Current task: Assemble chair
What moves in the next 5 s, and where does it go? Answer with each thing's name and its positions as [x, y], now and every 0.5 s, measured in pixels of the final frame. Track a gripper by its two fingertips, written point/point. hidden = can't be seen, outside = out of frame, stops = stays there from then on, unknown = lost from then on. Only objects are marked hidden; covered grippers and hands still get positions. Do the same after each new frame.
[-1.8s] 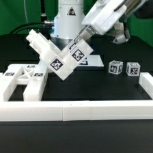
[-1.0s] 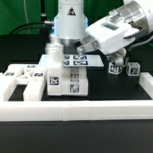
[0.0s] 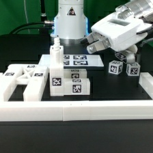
gripper: [84, 45]/[90, 50] [96, 42]/[105, 46] [96, 38]/[104, 40] [93, 35]/[104, 37] [86, 29]/[98, 30] [71, 21]/[89, 21] [65, 18]/[85, 18] [60, 18]/[76, 17] [31, 12]/[51, 12] [14, 9]/[37, 9] [6, 10]/[31, 9]

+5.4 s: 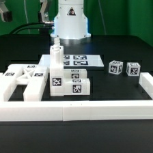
gripper: [10, 21]/[39, 20] [6, 25]/[37, 25] [6, 39]/[38, 39] [2, 48]/[35, 48] outside/[33, 51] outside/[32, 65] outside/[32, 69] [12, 78]/[45, 79] [14, 79]/[46, 81] [20, 82]/[52, 84] [18, 79]/[49, 80]

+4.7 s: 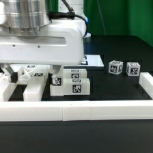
white chair seat with two legs: [66, 73] [68, 71] [68, 71] [68, 70] [69, 69] stops
gripper: [19, 82]/[50, 83] [18, 78]/[49, 80] [20, 75]/[50, 77] [21, 76]/[50, 78] [33, 75]/[60, 76] [30, 73]/[58, 75] [16, 77]/[46, 77] [12, 75]/[43, 73] [1, 73]/[34, 72] [19, 80]/[50, 80] [20, 86]/[51, 87]

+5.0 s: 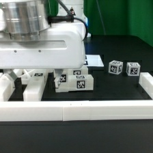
white chair seat with two legs: [70, 69] [70, 69] [68, 67] [68, 67] [72, 67] [77, 68] stops
white chair back with cross brace: [23, 80] [23, 80] [23, 80] [24, 80] [26, 77] [23, 58] [24, 40] [31, 33] [39, 27] [46, 22] [55, 22]
gripper: [20, 86]/[51, 87] [17, 89]/[48, 89] [18, 93]/[48, 93] [19, 94]/[48, 94] [29, 94]/[42, 95] [29, 76]/[43, 76] [24, 42]/[38, 41] [27, 40]/[41, 38] [46, 25]/[60, 24] [60, 25]/[73, 23] [71, 27]/[83, 26]

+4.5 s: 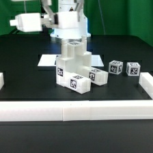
white chair back with cross brace: [46, 22] [55, 22] [63, 23] [84, 17] [85, 18] [78, 18] [69, 22] [68, 27] [67, 30] stops
gripper: [60, 25]/[73, 23] [71, 27]/[83, 26] [86, 26]/[97, 25] [101, 19]/[112, 18] [105, 21]/[116, 20] [95, 21]/[105, 20] [94, 25]/[101, 24] [92, 29]/[98, 27] [88, 32]/[95, 31] [90, 34]/[97, 33] [90, 34]/[97, 33]

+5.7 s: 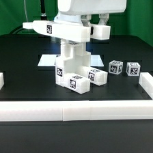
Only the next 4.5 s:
white chair seat with two legs: [77, 68] [75, 68] [74, 68] [70, 68] [65, 69] [61, 71] [57, 68] [53, 65] stops
white chair back with cross brace: [68, 30] [67, 34] [66, 37] [62, 42] [56, 46] [50, 50] [50, 50] [51, 51] stops
gripper: [90, 34]/[98, 33] [90, 35]/[98, 35] [89, 41]/[96, 40] [84, 47]/[92, 46] [78, 49]/[86, 48] [72, 52]/[81, 51] [67, 53]/[85, 50] [71, 49]/[90, 47] [68, 48]/[87, 45] [55, 23]/[76, 21]

